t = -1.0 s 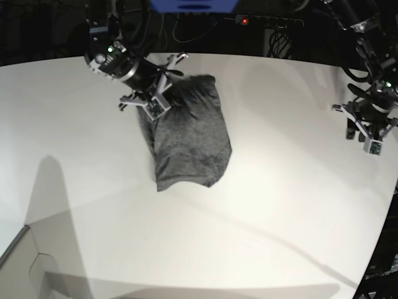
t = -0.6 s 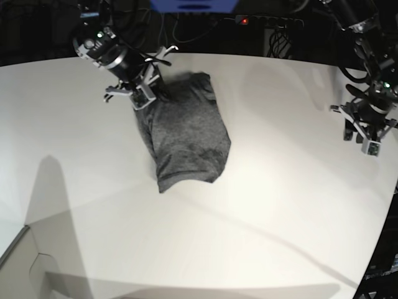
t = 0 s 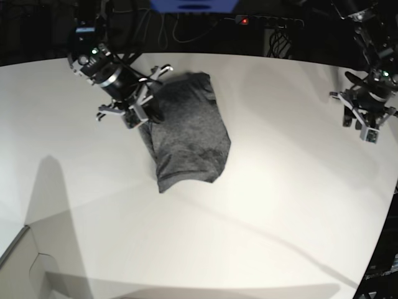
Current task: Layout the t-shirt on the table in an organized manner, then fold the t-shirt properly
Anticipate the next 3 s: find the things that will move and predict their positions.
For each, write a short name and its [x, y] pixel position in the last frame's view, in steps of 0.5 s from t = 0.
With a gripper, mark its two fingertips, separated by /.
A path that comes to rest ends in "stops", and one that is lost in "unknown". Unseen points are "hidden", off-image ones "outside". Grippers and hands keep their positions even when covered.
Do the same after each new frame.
robot's left gripper: [354, 126]/[344, 123] [353, 121]/[343, 118] [353, 121]/[342, 118] [352, 121]/[342, 118] [343, 94]/[341, 94] [323, 22]/[322, 22] [280, 12]/[280, 12]
robot's right gripper: [163, 118]/[162, 118] [156, 107]/[155, 108] [137, 114]/[136, 114] [159, 100]/[158, 101] [76, 90]/[75, 90] [64, 33]/[64, 33] [120, 4]/[119, 4]

